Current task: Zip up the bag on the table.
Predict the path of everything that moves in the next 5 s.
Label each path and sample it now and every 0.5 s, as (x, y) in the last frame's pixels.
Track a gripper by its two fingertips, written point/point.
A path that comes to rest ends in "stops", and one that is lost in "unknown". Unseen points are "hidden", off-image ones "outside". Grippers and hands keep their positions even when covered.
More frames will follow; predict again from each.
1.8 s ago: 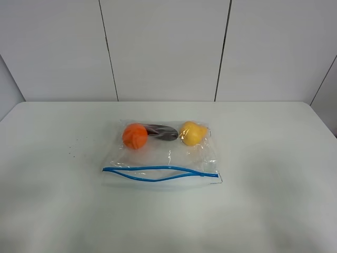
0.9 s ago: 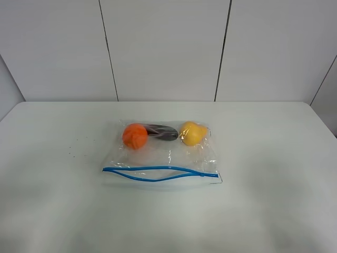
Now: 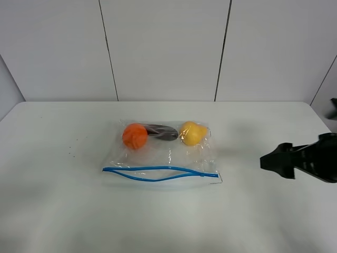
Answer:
right gripper: (261, 160)/(262, 167) (219, 162)/(221, 167) (224, 155)/(230, 169) (224, 154)/(229, 169) (222, 152)/(227, 168) (207, 152)/(215, 167) (193, 153)/(202, 167) (195, 156)/(201, 166) (198, 160)/(200, 165) (198, 160)/(200, 164) (198, 154)/(199, 158)

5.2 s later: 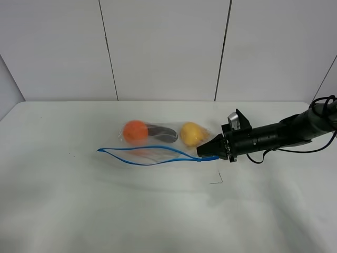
orange fruit: (136, 133) (141, 132) stops
purple eggplant: (157, 133) (162, 137) stops
yellow pear: (194, 134) (199, 137) (201, 139) (201, 139) (201, 139) (201, 139) (201, 139) hidden hidden (201, 139) (201, 139)
left gripper: outside outside outside outside (25, 75)/(57, 113) (108, 98)/(118, 128) (165, 113)/(171, 139) (194, 119)/(197, 144) (191, 113)/(195, 138) (195, 120)/(196, 127) (196, 121)/(197, 125)
right gripper: (197, 151)/(199, 155) (200, 143)/(202, 147) (201, 141)/(203, 145) stops

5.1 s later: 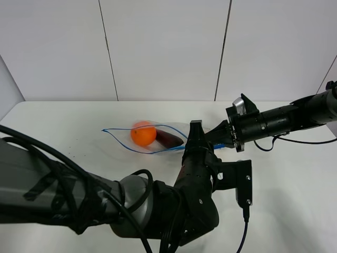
left gripper: (196, 121)/(197, 124) (197, 121)/(198, 124) (199, 122)/(200, 125) (197, 124)/(197, 127) (164, 119)/(164, 123) (128, 123)/(128, 126) (108, 116)/(109, 119) (96, 111)/(97, 114) (95, 111)/(96, 114) (93, 111)/(95, 117) (89, 110)/(96, 130)

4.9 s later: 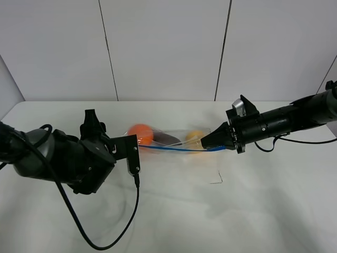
left gripper: (90, 110)/(96, 130) (84, 108)/(94, 131) (77, 105)/(91, 132) (62, 117)/(69, 134) (44, 133)/(41, 136) (26, 147)/(15, 139) (19, 151)/(8, 143) outside outside outside outside

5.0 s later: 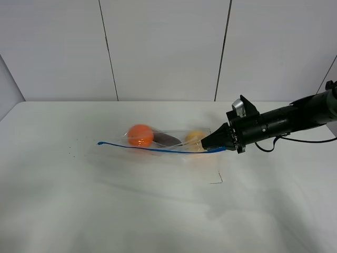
clear zip bag with blue zipper: (163, 142) (163, 142) (163, 142) (164, 145) (165, 148) (165, 155) (165, 165) stops
orange fruit: (140, 137) (140, 137) (140, 137) (140, 138) (140, 139) (139, 142) (138, 146) stops
yellow pear: (197, 142) (197, 142) (197, 142) (198, 143) (199, 144) (199, 146) (200, 150) stops
right gripper: (201, 142)/(203, 147) (201, 142)/(203, 147) (201, 142)/(203, 147) (203, 140)/(211, 149) (206, 137)/(220, 151) (232, 142)/(256, 152) (274, 150)/(312, 153) (291, 152)/(329, 149) (303, 145)/(333, 147) (322, 172)/(336, 179) (329, 201)/(336, 210)

